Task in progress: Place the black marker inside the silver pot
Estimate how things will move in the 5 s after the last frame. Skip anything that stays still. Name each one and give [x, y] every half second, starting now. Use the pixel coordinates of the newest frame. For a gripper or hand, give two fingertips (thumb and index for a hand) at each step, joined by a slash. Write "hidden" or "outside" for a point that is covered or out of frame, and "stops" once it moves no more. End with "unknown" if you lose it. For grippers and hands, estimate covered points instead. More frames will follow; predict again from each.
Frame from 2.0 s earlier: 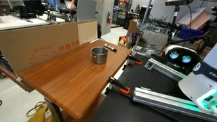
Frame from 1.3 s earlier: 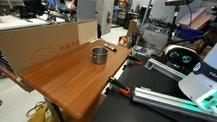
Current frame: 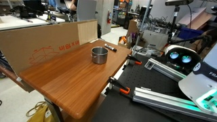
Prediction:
human hand: outside outside outside outside outside [201, 0]/[207, 1] [197, 4]/[202, 5] [193, 10]/[199, 12] [191, 22]/[197, 25] [189, 31]/[197, 34] [190, 37]/[197, 40]
gripper: outside outside outside outside outside outside outside outside outside [108, 17]/[98, 17] [109, 28]/[99, 30]

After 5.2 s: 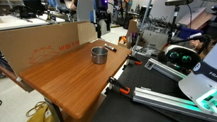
black and white marker: [111, 47] [111, 47] [111, 47] [111, 47] [111, 47] [111, 47] [108, 47] [106, 42] [103, 37] [101, 38] [98, 40]
human hand: [191, 40]/[197, 42] [194, 42]/[200, 45] [196, 44]/[201, 46] [196, 45]/[201, 48] [196, 45]/[201, 48] [195, 45]/[200, 48] [194, 43]/[200, 46] [196, 36]/[201, 38] [200, 29]/[205, 32] [204, 29]/[209, 33] [208, 29]/[213, 34]
gripper: [108, 31]/[99, 32] [109, 37]/[99, 38] [111, 44]/[102, 46] [115, 45]/[106, 47] [113, 45]/[104, 47] [109, 45]/[104, 47] [107, 45]/[105, 46] [103, 40]/[101, 40] [101, 29]/[98, 29] [96, 28]/[93, 27] [92, 31]/[90, 31]

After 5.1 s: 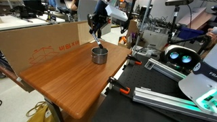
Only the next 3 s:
black and white marker: [97, 40] [98, 44] [98, 48] [99, 52] stops
human hand: [209, 29]/[214, 35] [208, 29]/[213, 34] [207, 28]/[212, 34] [207, 27]/[212, 33] [206, 19]/[211, 24] [201, 21]/[208, 25] outside
gripper: [93, 33]/[91, 33] [97, 42]/[95, 42] [99, 43]/[95, 45] [102, 41]/[93, 44] [99, 33]/[89, 34] [104, 32]/[94, 33] [104, 32]/[94, 33]

